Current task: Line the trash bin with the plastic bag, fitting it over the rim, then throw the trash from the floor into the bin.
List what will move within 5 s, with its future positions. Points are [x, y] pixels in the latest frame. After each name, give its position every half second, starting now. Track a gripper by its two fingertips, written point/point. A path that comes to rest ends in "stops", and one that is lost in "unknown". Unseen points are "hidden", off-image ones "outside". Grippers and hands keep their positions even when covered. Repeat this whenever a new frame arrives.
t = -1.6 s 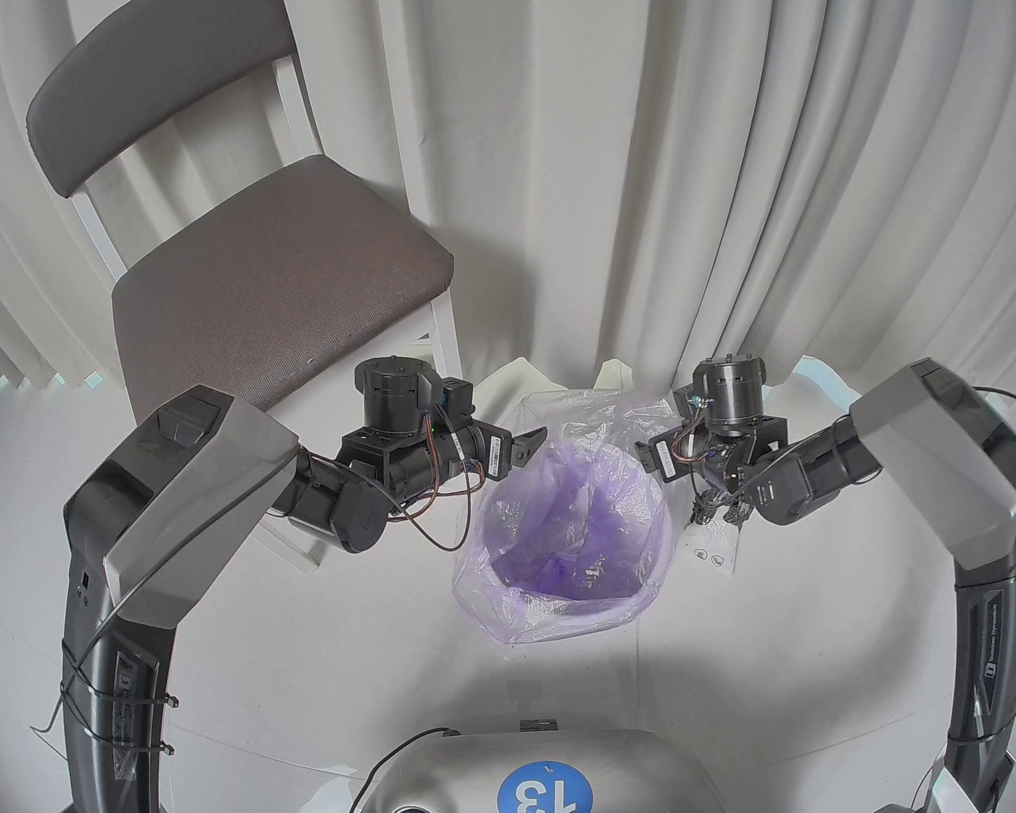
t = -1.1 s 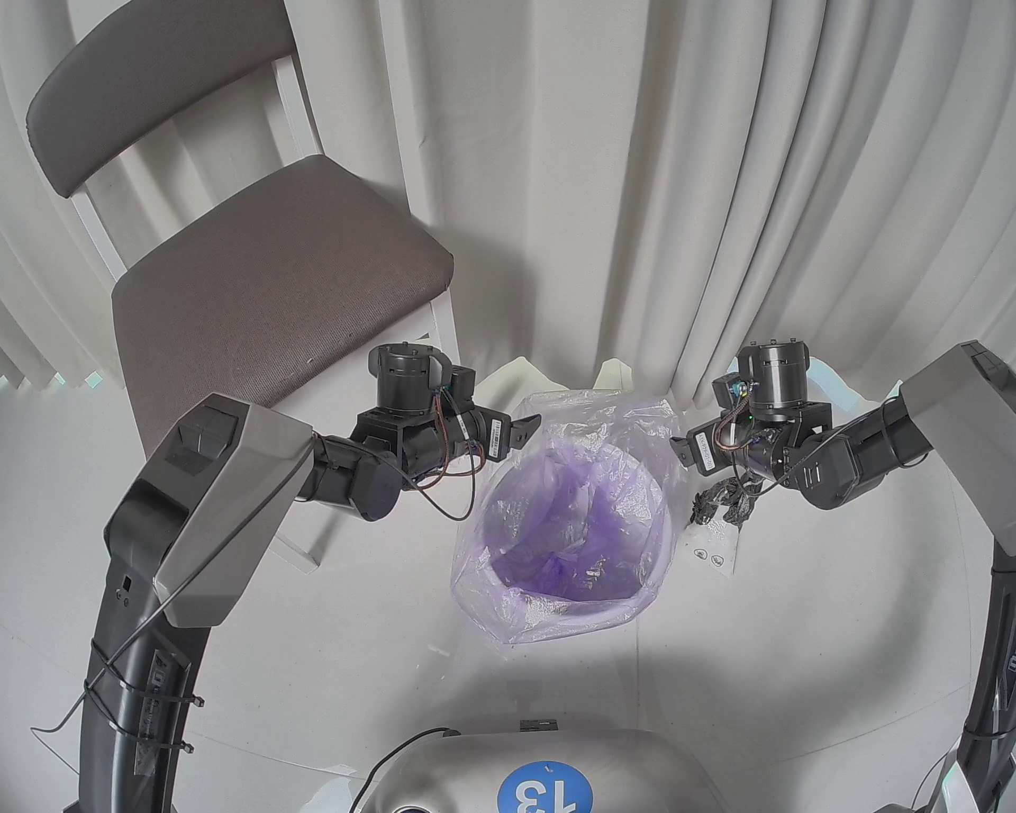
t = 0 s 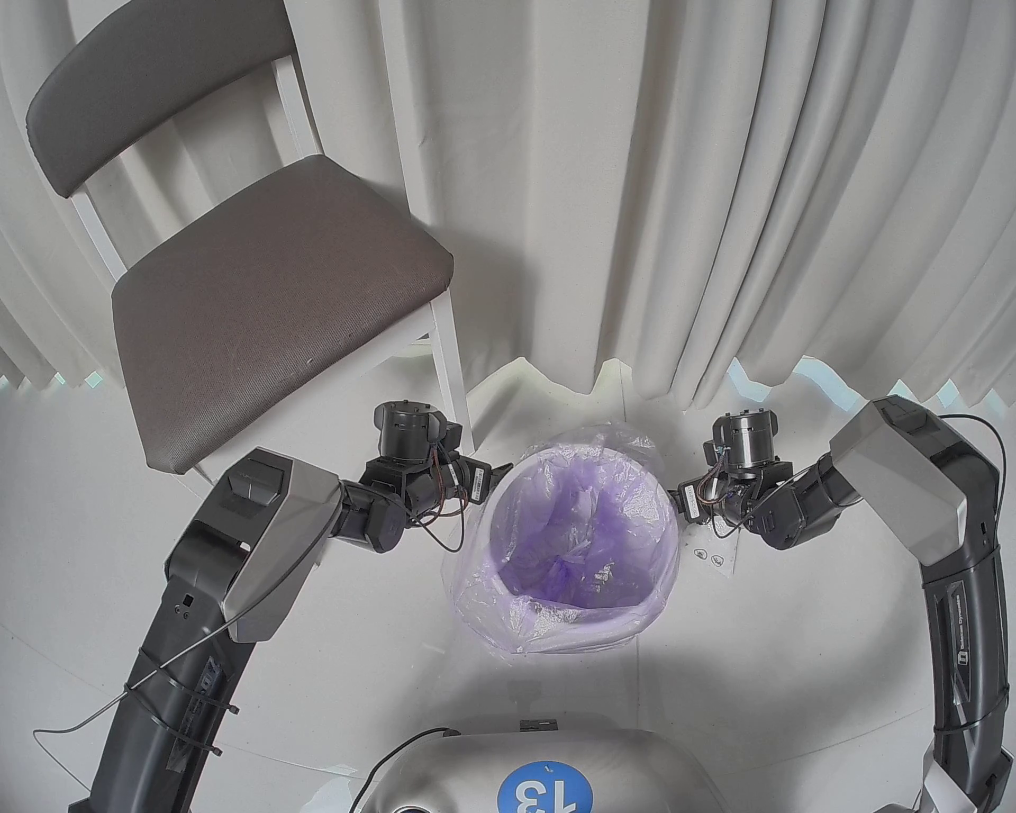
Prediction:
robot's left gripper: [450, 454]/[508, 474] [417, 447]/[478, 461] [393, 485]/[458, 501] [412, 557]/[472, 596] [425, 577]/[480, 621] [442, 538]/[495, 575] [444, 517]/[496, 550] [407, 557]/[462, 593] [373, 543]/[433, 575] [358, 549]/[419, 579] [353, 552]/[413, 581]
robot's right gripper: [669, 494]/[729, 475] [685, 473]/[745, 455] [697, 489]/[761, 464] [715, 522]/[783, 491] [737, 511]/[805, 480] [736, 519]/[802, 488] [726, 544]/[789, 511] [646, 574]/[711, 526] [565, 621]/[613, 553] [574, 627]/[618, 566] [592, 603]/[596, 597]

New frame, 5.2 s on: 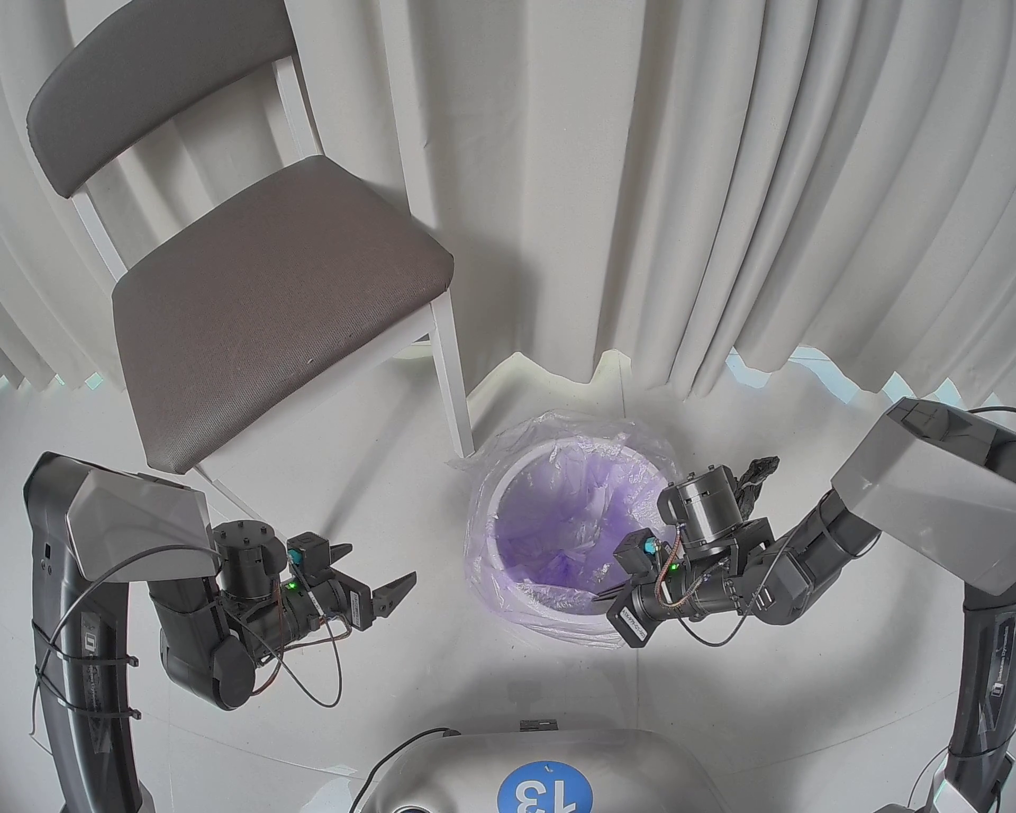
robot's left gripper: [354, 553]/[415, 583] [356, 563]/[417, 594] [357, 565]/[417, 596] [354, 562]/[415, 593] [360, 564]/[421, 596] [372, 569]/[434, 602] [372, 570]/[434, 603] [381, 556]/[445, 585] [443, 561]/[507, 593] [457, 540]/[517, 569] [453, 547]/[511, 574]
robot's right gripper: [597, 607]/[599, 604] [599, 641]/[601, 638] [611, 625]/[613, 622] [669, 579]/[672, 577] [692, 576]/[694, 574] [666, 587]/[668, 585] [646, 596]/[679, 571] [653, 611]/[708, 568] [688, 616]/[744, 571] [745, 567]/[801, 530] [756, 503]/[811, 476]

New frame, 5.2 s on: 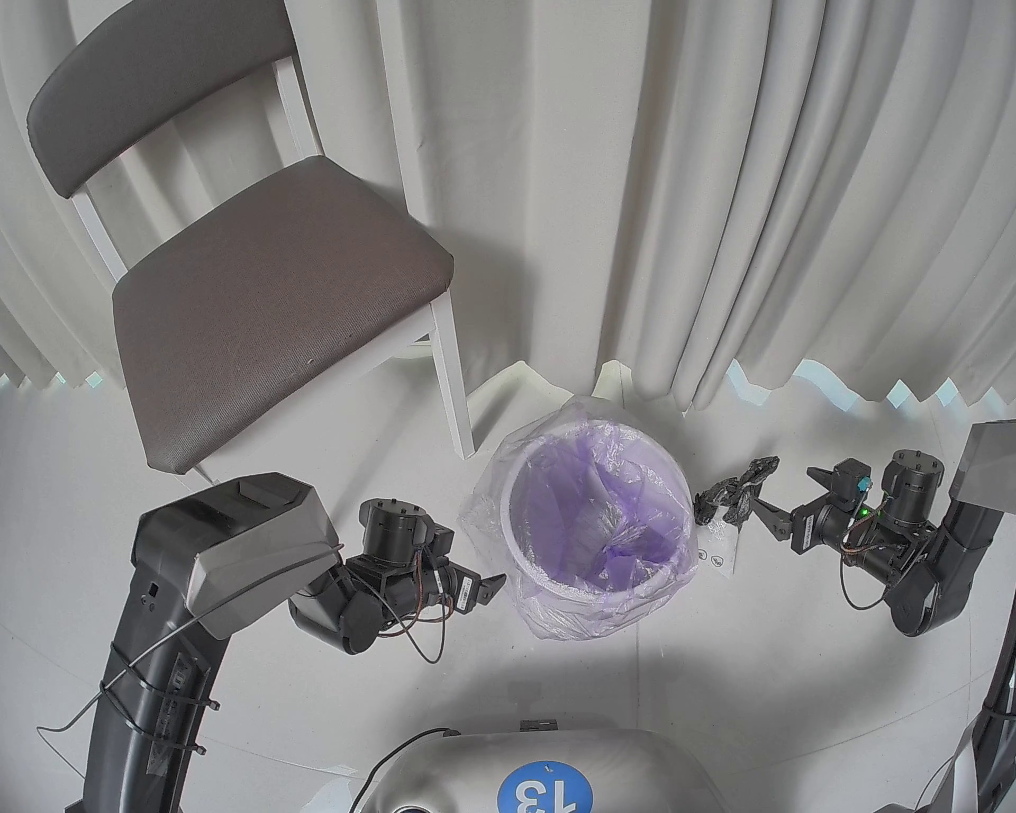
crumpled black plastic: [735, 492] [735, 492] [735, 492] [735, 492] [735, 492] [735, 492] [735, 492] [736, 493] [737, 493] [738, 494] [747, 466]
white printed wrapper: [711, 543] [711, 543] [711, 543] [711, 543] [711, 543] [711, 543] [711, 543] [712, 543] [713, 543] [714, 543] [724, 518]
robot's left gripper: [440, 557]/[499, 585] [390, 576]/[457, 605] [394, 581]/[471, 603] [407, 587]/[485, 611] [407, 588]/[485, 612] [402, 588]/[480, 611] stops
robot's right gripper: [751, 501]/[804, 477] [770, 463]/[825, 467] [745, 452]/[793, 478] [731, 474]/[774, 505] [721, 475]/[761, 507] [721, 474]/[761, 506] [719, 475]/[759, 504] [717, 483]/[757, 511] [722, 488]/[751, 508] [735, 498]/[737, 499] [735, 494]/[737, 495]

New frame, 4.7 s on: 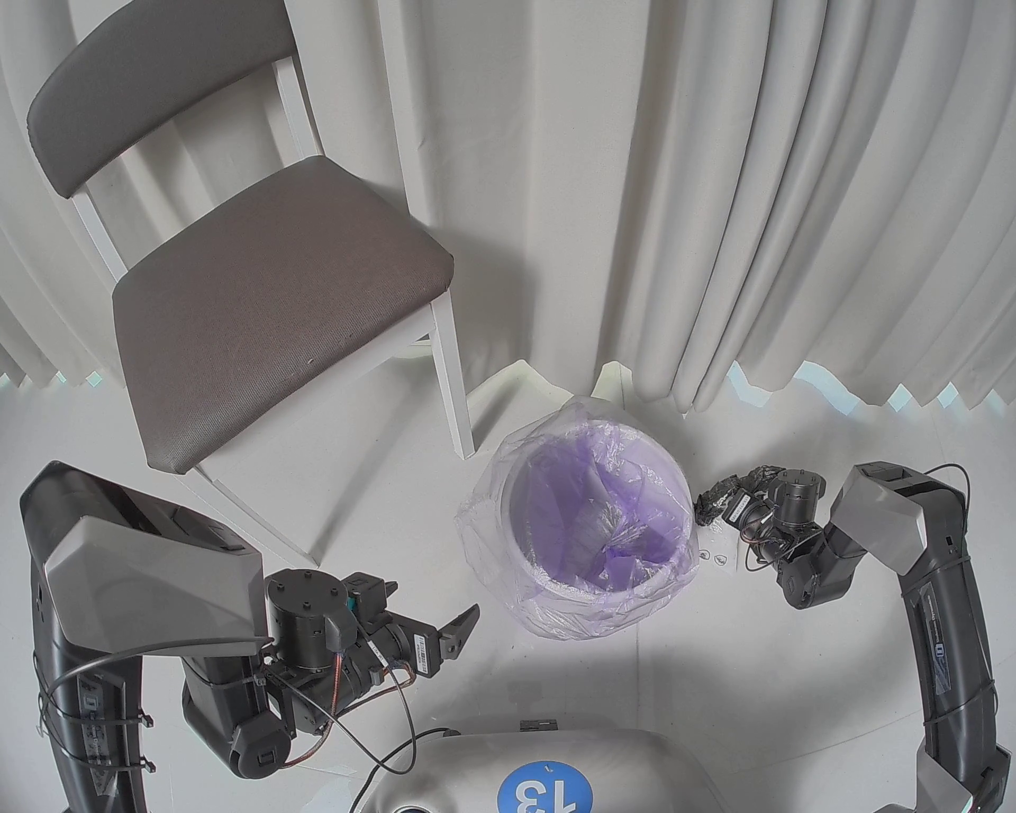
crumpled black plastic: [738, 494] [754, 447] [769, 400] [780, 362] [772, 363] [762, 360] [709, 375] [634, 400] [587, 456] [565, 510] [565, 510]
white printed wrapper: [714, 543] [730, 501] [745, 459] [757, 426] [757, 431] [760, 433] [716, 459] [634, 488] [593, 523] [586, 556] [586, 556]
robot's left gripper: [399, 590]/[476, 616] [399, 586]/[477, 611] [396, 579]/[476, 605] [389, 569]/[470, 598] [379, 547]/[462, 578] [377, 540]/[461, 575] [374, 537]/[459, 573] [374, 535]/[458, 571] [373, 535]/[457, 571] [374, 538]/[458, 574] [397, 542]/[475, 563]
robot's right gripper: [735, 499]/[737, 501] [743, 480]/[745, 481] [774, 409]/[776, 410] [787, 363]/[790, 365] [778, 364]/[780, 365] [766, 372]/[770, 372] [707, 398]/[711, 397] [629, 393]/[633, 392] [573, 445]/[629, 436] [599, 432]/[673, 425] [713, 496]/[784, 476]

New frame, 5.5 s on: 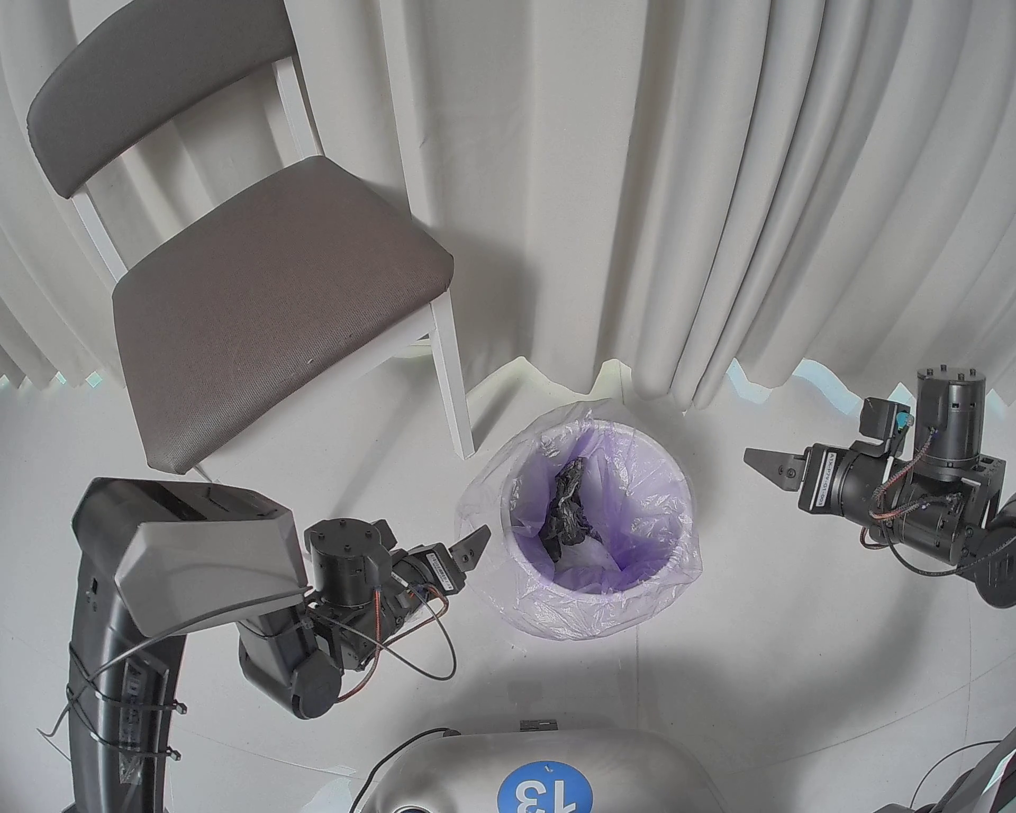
robot's left gripper: [429, 549]/[490, 533] [452, 541]/[506, 521] [470, 518]/[474, 516] [464, 537]/[467, 537] [482, 539]/[485, 539] [478, 525]/[481, 526] [429, 525]/[486, 537] [372, 517]/[434, 532] [359, 503]/[425, 520] [347, 519]/[412, 541] [297, 517]/[363, 534]
robot's right gripper: [754, 452]/[817, 463] [765, 451]/[825, 465] [771, 451]/[831, 464] [766, 467]/[825, 476] [752, 482]/[812, 488] [746, 526]/[805, 519] [758, 597]/[813, 554] [712, 624]/[754, 565] [668, 613]/[697, 552] [659, 617]/[687, 556] [659, 596]/[669, 573]

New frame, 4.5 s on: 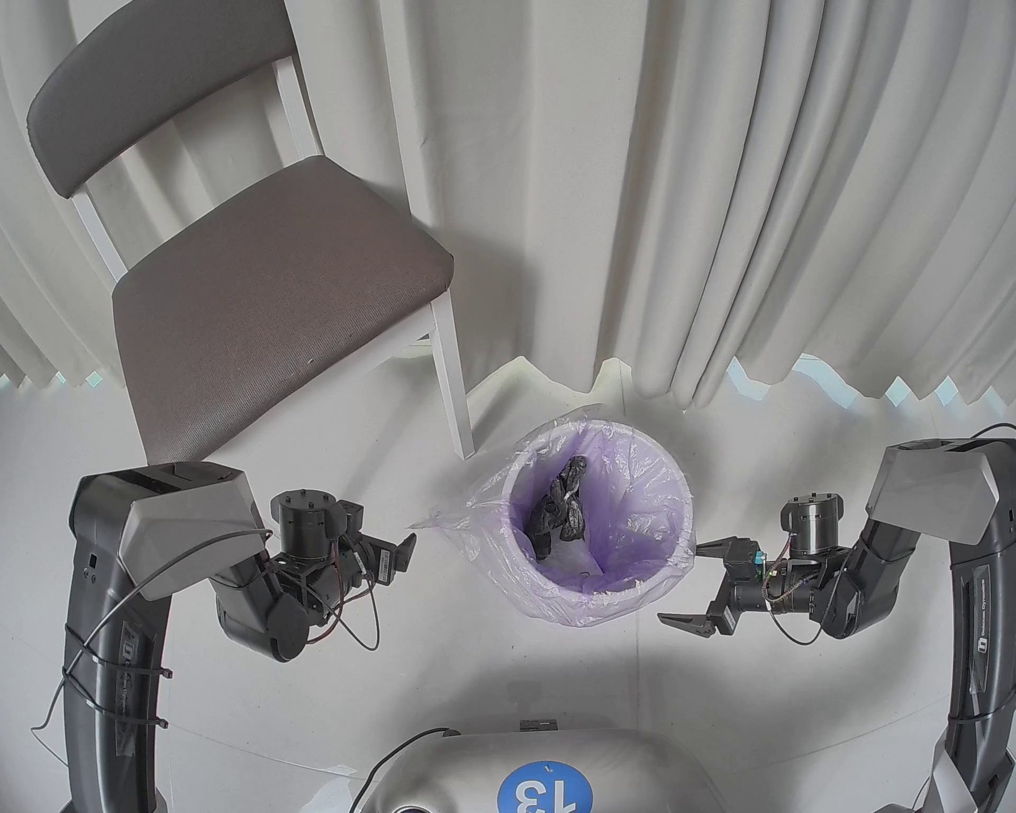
robot's left gripper: [347, 519]/[412, 541] [297, 517]/[363, 534] [299, 520]/[364, 536] [309, 507]/[376, 520] [339, 500]/[407, 515] [396, 522]/[464, 542] [415, 516]/[480, 532] [444, 512]/[504, 528] [413, 525]/[473, 541] [351, 533]/[416, 549] [346, 531]/[416, 551]
robot's right gripper: [659, 617]/[687, 556] [659, 596]/[669, 573] [661, 581]/[662, 578] [652, 556]/[653, 554] [659, 536]/[661, 534] [668, 558]/[685, 532] [706, 545]/[735, 504] [746, 526]/[778, 481] [744, 512]/[779, 461] [666, 467]/[729, 428] [695, 477]/[771, 452]

